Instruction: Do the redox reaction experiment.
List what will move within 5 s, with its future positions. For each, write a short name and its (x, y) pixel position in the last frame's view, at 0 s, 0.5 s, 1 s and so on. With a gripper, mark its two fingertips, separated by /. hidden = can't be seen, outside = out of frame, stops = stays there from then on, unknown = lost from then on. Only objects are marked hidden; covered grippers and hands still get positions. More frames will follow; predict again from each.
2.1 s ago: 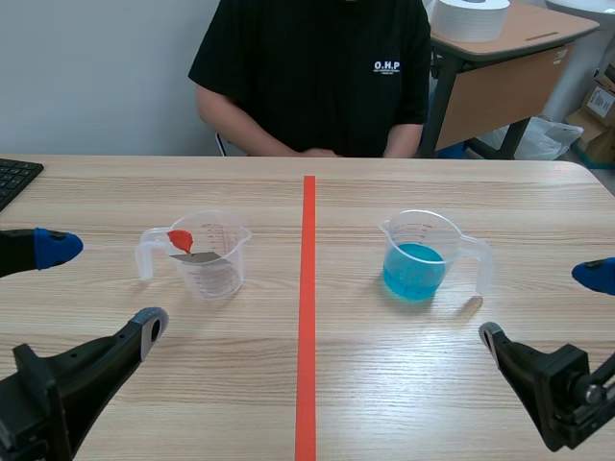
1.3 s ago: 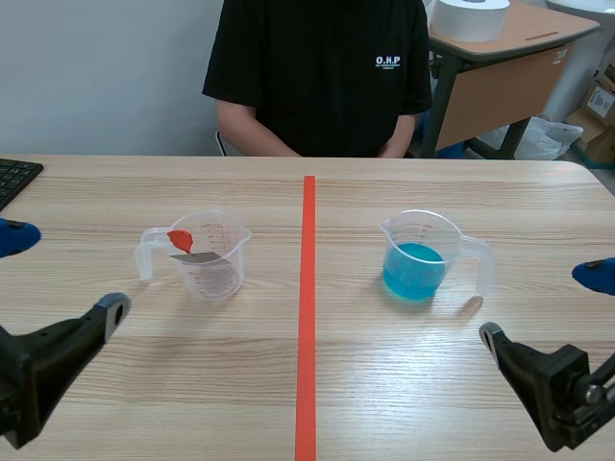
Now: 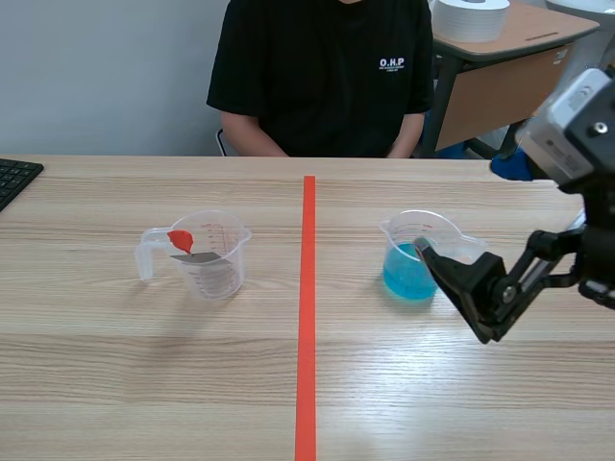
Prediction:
metal strip with red tape tab: (203, 266) (203, 266) (203, 266) (203, 266) (203, 265) (204, 261) (208, 247) (209, 236) (265, 176) (320, 115) (393, 98)
robot's right gripper: (422, 248)/(494, 175) (301, 245)/(359, 153) (236, 283)/(278, 188) (186, 294)/(217, 198) (180, 253)/(207, 155) (187, 230)/(202, 177) (194, 205)/(195, 201) (191, 187)/(192, 184) (198, 81)/(200, 78) outside outside

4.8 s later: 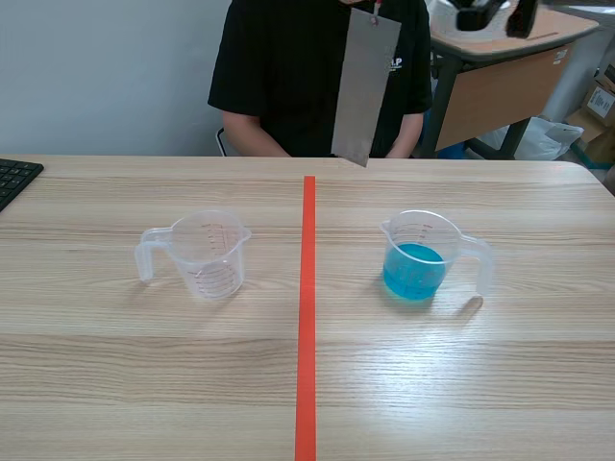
metal strip with red tape tab: (366, 83) (434, 121) (445, 134) stops
robot's left gripper: outside outside outside outside outside (47, 245)/(47, 245) (223, 173)/(223, 173) (315, 199)/(315, 199) (360, 191)/(360, 191) (389, 202)/(389, 202) (382, 196)/(382, 196)
robot's right gripper: outside outside (486, 30)/(488, 28) stops

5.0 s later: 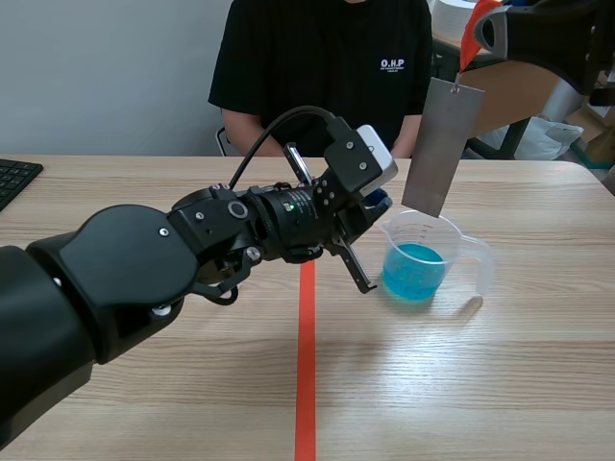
metal strip with red tape tab: (445, 136) (445, 136) (445, 136) (445, 136) (445, 136) (442, 140) (434, 159) (439, 187) (439, 206) (433, 215) (430, 221)
robot's left gripper: (382, 196)/(382, 196) (381, 197)/(381, 197) (381, 196)/(381, 196) (331, 197)/(331, 197) (172, 203)/(172, 203) (14, 362)/(14, 362) outside outside stops
robot's right gripper: (486, 29)/(487, 28) (486, 29)/(487, 28) (486, 29)/(487, 28) (486, 29)/(487, 28) (486, 29)/(487, 28) (486, 31)/(487, 30) (467, 66)/(468, 65) (463, 104)/(465, 103) (458, 144)/(460, 143) (447, 160)/(449, 159) (447, 160)/(449, 159)

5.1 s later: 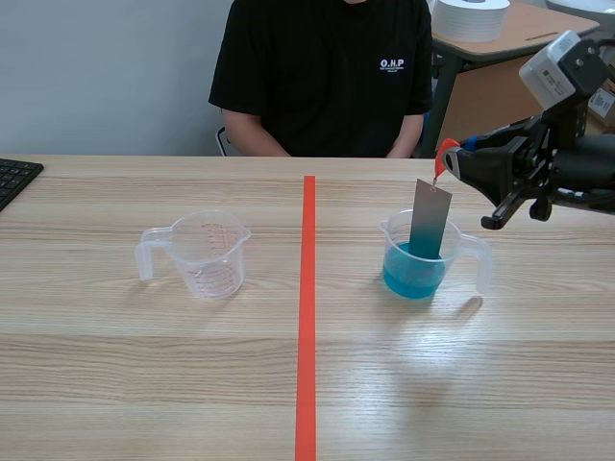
metal strip with red tape tab: (430, 221) (429, 221) (429, 221) (433, 191) (449, 154) (464, 117) (470, 104) (470, 106) (468, 108) (470, 112) (472, 116)
robot's left gripper: outside outside outside outside outside outside outside outside (9, 385)/(9, 385) (140, 277)/(140, 277) (268, 224)/(268, 224)
robot's right gripper: (447, 160)/(449, 159) (448, 162)/(449, 161) (448, 162)/(449, 160) (459, 126)/(460, 125) (479, 93)/(481, 91) (516, 10)/(518, 8) outside outside outside outside outside

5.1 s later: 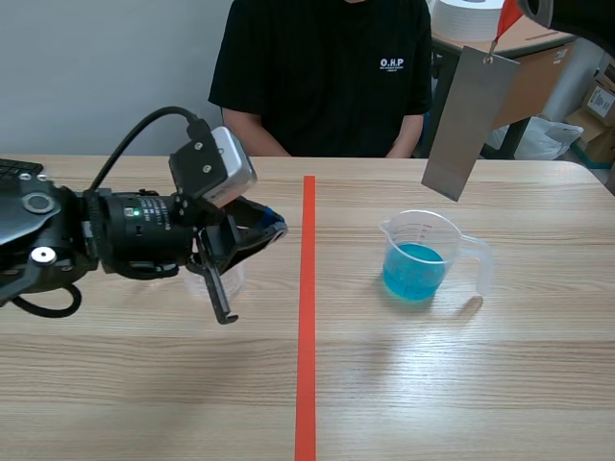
metal strip with red tape tab: (472, 116) (471, 116) (471, 117) (471, 117) (471, 117) (471, 117) (471, 117) (471, 117) (472, 118) (456, 145) (452, 171)
robot's left gripper: (279, 223)/(279, 223) (335, 212)/(335, 212) (362, 192)/(362, 192) (382, 173)/(382, 173) (401, 167)/(401, 167) (405, 167)/(405, 167) (405, 167)/(405, 167) (382, 170)/(382, 170) (236, 190)/(236, 190) (52, 333)/(52, 333) outside
robot's right gripper: outside outside outside outside outside outside outside outside outside (508, 38)/(510, 36) (499, 80)/(501, 79)

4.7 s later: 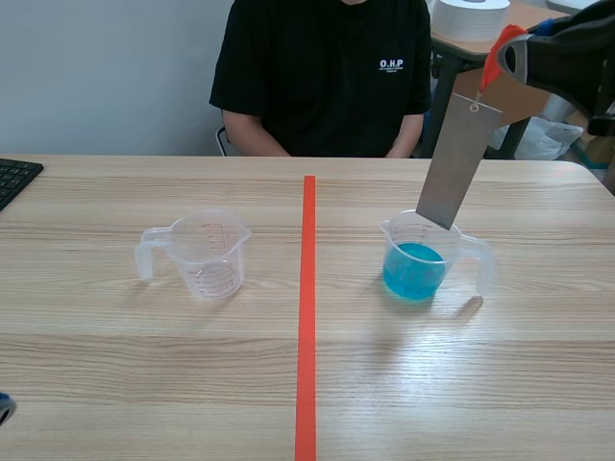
metal strip with red tape tab: (461, 152) (446, 184) (437, 199) (429, 214) (420, 230) (420, 230) (420, 230) (426, 211) (434, 188) (444, 168) (450, 145)
robot's left gripper: (3, 395)/(3, 395) outside outside outside outside outside outside outside outside outside outside
robot's right gripper: (507, 55)/(509, 54) (480, 104)/(482, 102) (448, 143)/(450, 141) (437, 170)/(438, 168) (437, 170)/(439, 168) (437, 170)/(439, 168) (437, 170)/(439, 168) (437, 169)/(439, 167) (456, 118)/(458, 117) (469, 90)/(471, 89) (482, 56)/(484, 54)

